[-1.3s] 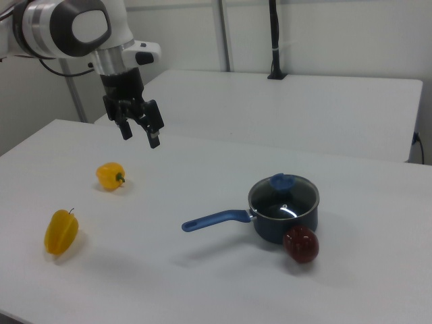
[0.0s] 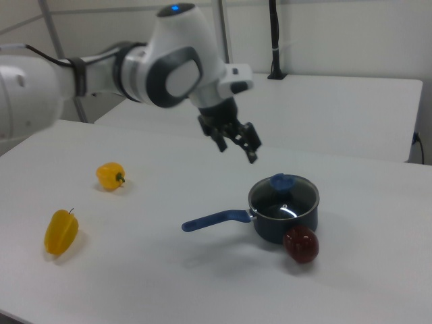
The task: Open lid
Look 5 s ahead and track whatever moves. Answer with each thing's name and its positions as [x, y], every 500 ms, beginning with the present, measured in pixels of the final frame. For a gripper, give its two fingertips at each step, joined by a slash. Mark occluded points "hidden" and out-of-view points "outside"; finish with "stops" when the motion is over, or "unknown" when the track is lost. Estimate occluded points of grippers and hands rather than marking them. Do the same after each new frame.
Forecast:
glass lid with blue knob: [283, 196] [283, 196] [283, 196] [283, 196] [269, 187] [244, 169] [217, 157] [185, 173] [178, 182] [179, 189] [179, 190]
black robot gripper: [223, 150]/[253, 161] [256, 161]/[285, 173] [268, 169]/[293, 179] [275, 176]/[293, 185] [264, 170]/[280, 178] [238, 153]/[254, 160] [212, 140]/[228, 148] [180, 157]/[195, 165] [173, 167]/[188, 174] [172, 173]/[188, 181] [169, 170]/[188, 178]

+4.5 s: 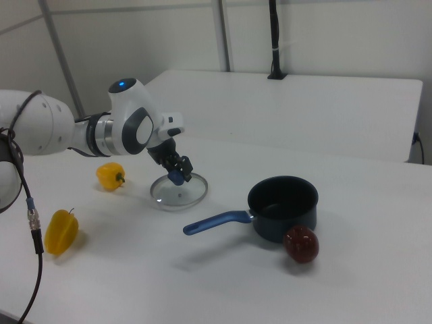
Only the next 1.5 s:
black robot gripper: [173, 173]/[188, 181] [169, 170]/[188, 178] [166, 167]/[187, 176] [156, 155]/[181, 161]

